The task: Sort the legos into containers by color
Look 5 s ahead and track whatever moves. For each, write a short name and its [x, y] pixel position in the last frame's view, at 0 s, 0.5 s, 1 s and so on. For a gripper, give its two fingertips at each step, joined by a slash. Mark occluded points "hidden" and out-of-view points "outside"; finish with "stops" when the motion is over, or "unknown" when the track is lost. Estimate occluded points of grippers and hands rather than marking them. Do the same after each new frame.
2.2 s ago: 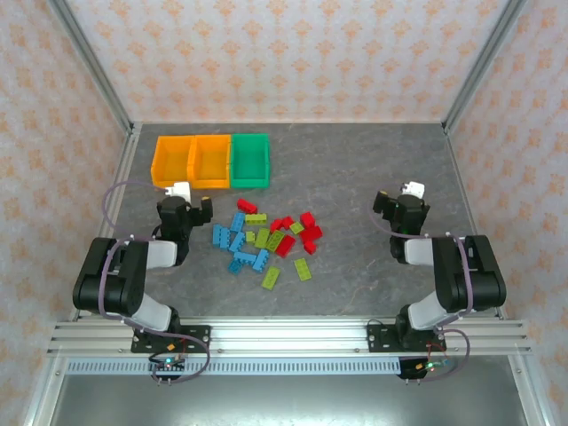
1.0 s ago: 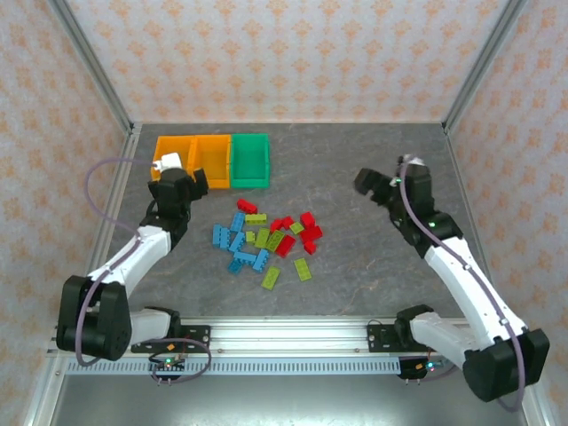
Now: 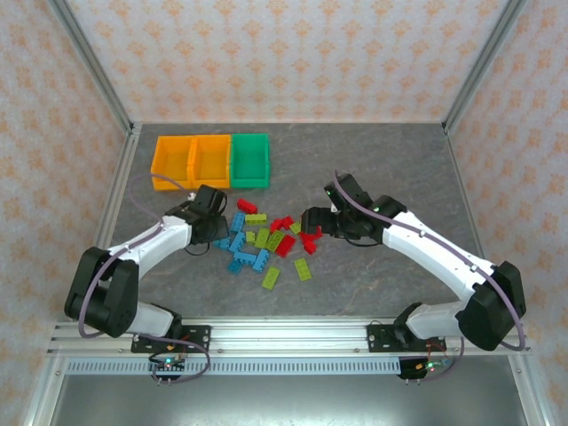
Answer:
blue lego brick: [217, 237] [217, 239] [216, 241] [210, 233] [189, 187] [170, 157] [173, 156] [175, 155] stops
robot's left gripper: [207, 232]/[220, 229] [207, 230]/[219, 227] [204, 235]/[216, 232] [206, 234]/[212, 232] [175, 172]/[180, 169] [161, 147]/[173, 139] [198, 181]/[214, 177] [182, 224]/[209, 225] stops
robot's right gripper: [307, 225]/[337, 228] [307, 224]/[337, 228] [305, 225]/[334, 228] [305, 224]/[335, 227] [306, 220]/[336, 224] [310, 215]/[341, 219] [281, 208]/[310, 206] [238, 198]/[256, 193] [240, 206]/[252, 203] [250, 200]/[254, 199] [241, 149]/[248, 149]

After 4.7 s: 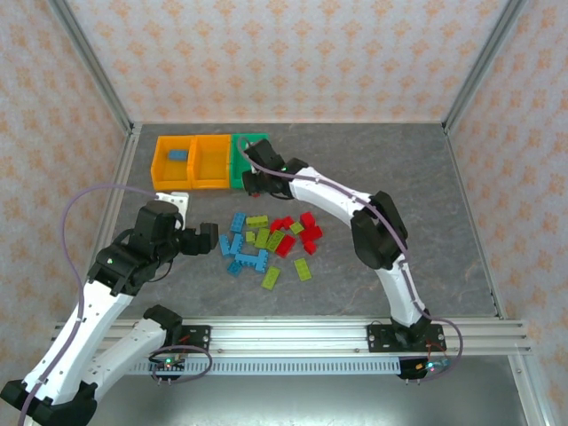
long red lego brick: [253, 191] hidden hidden [244, 156] stops
long lime green lego brick: [257, 221] [257, 221] [257, 221] [257, 222] [256, 223] [254, 225] hidden [208, 163] stops
robot's left gripper: [178, 224]/[212, 227] [177, 224]/[212, 227] [201, 222]/[233, 223] [245, 209]/[269, 220] [253, 214]/[267, 224] [255, 217]/[260, 220] [205, 148]/[211, 148] [204, 150]/[219, 148] [233, 179]/[252, 183] [212, 223]/[241, 239] [200, 225]/[232, 241]
robot's right gripper: [249, 183]/[253, 182] [240, 148]/[250, 147] [254, 163]/[269, 161] [306, 205]/[327, 201] [309, 207]/[332, 203] [309, 207]/[332, 204] [314, 205]/[337, 204] [317, 207]/[342, 207] [308, 219]/[330, 216] [299, 246]/[316, 240] [308, 245]/[314, 243]

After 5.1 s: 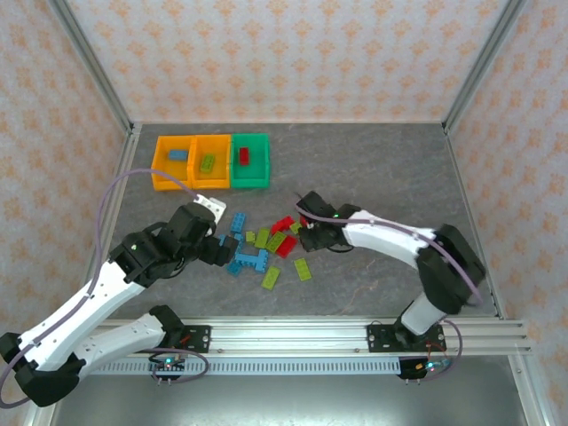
blue lego brick: [225, 245] [225, 245] [225, 245] [225, 245] [225, 246] [224, 245] hidden [177, 164] hidden [177, 166] [177, 166]
robot's left gripper: [199, 224]/[231, 240] [182, 220]/[217, 231] [181, 219]/[216, 230] [193, 230]/[220, 226] [213, 240]/[231, 233] [217, 245]/[225, 242] [190, 185]/[195, 181] [159, 150]/[169, 142] [169, 165]/[181, 155] [209, 207]/[228, 208] [195, 221]/[225, 226]
robot's right gripper: [308, 241]/[313, 239] [258, 164]/[263, 164] [242, 154]/[254, 152] [261, 184]/[282, 179] [288, 228]/[314, 225] [285, 223]/[311, 222] [283, 223]/[310, 222] [287, 224]/[314, 222] [293, 217]/[326, 214] [298, 216]/[319, 213] [301, 211]/[310, 210]

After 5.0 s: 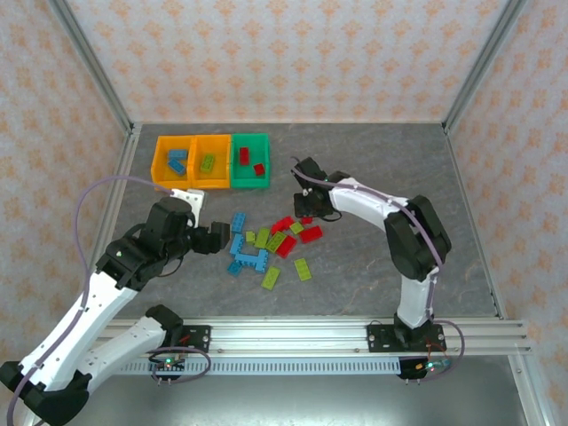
small red lego brick: [305, 217] hidden hidden [257, 154] stops
blue lego brick: [238, 222] [238, 222] [238, 222] [238, 222] [238, 222] [239, 224] hidden [178, 158] hidden hidden [178, 158]
robot's left gripper: [195, 221]/[225, 226] [181, 221]/[215, 225] [180, 221]/[215, 226] [197, 225]/[225, 223] [226, 215]/[244, 215] [234, 221]/[245, 221] [212, 174]/[221, 171] [161, 143]/[173, 136] [183, 170]/[198, 160] [192, 219]/[213, 220] [190, 231]/[218, 235]
robot's right gripper: [301, 211]/[310, 210] [259, 146]/[269, 145] [243, 150]/[261, 148] [265, 169]/[289, 166] [302, 229]/[327, 228] [294, 224]/[320, 224] [292, 217]/[317, 218] [302, 216]/[328, 217] [288, 220]/[313, 221] [240, 236]/[260, 233] [246, 238]/[257, 235]

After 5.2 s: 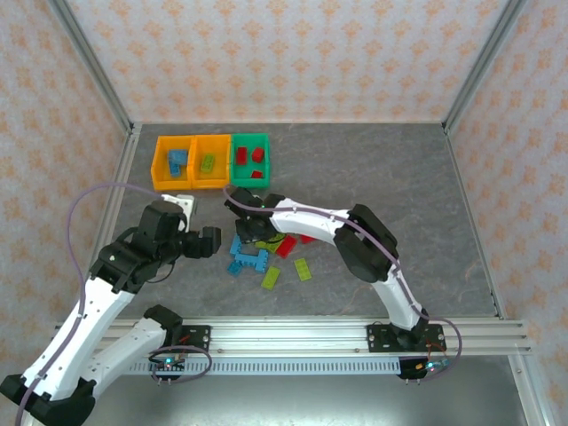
blue lego brick: [237, 244] [237, 244] [237, 244] [237, 244] [237, 245] [237, 246] hidden [180, 161] [178, 166] stops
robot's left gripper: [183, 229]/[215, 232] [167, 227]/[204, 229] [162, 227]/[199, 226] [175, 230]/[208, 227] [227, 237]/[246, 238] [233, 243]/[240, 243] [185, 154]/[192, 151] [168, 153]/[180, 146] [213, 164]/[229, 162] [225, 221]/[245, 230] [211, 220]/[238, 233]
robot's right gripper: [247, 236]/[254, 234] [223, 173]/[229, 172] [209, 157]/[221, 155] [237, 175]/[255, 170] [287, 239]/[307, 234] [282, 236]/[303, 232] [282, 230]/[303, 227] [292, 231]/[314, 229] [303, 217]/[332, 218] [305, 222]/[330, 234] [309, 233]/[323, 244]

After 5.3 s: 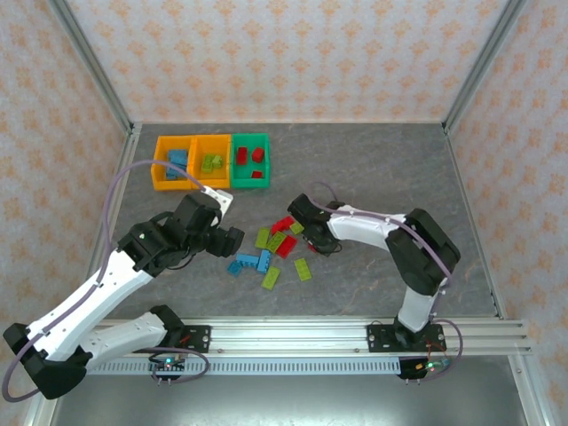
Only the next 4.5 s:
long red lego brick: [313, 241] hidden hidden [254, 163] stops
small blue lego brick: [234, 268] [234, 268] [234, 268] [234, 268] hidden hidden hidden hidden hidden [177, 160]
robot's left gripper: [209, 220]/[237, 233] [191, 215]/[221, 226] [179, 213]/[211, 222] [188, 224]/[219, 223] [217, 269]/[240, 271] [231, 267]/[242, 268] [215, 237]/[224, 236] [174, 177]/[181, 172] [169, 158]/[180, 149] [226, 197]/[246, 196]
robot's right gripper: [316, 238]/[323, 244] [267, 179]/[275, 179] [244, 146]/[260, 145] [266, 165]/[285, 163] [301, 215]/[326, 212] [294, 216]/[318, 215] [287, 220]/[310, 219] [288, 219]/[312, 219] [291, 220]/[315, 220] [277, 227]/[300, 229]

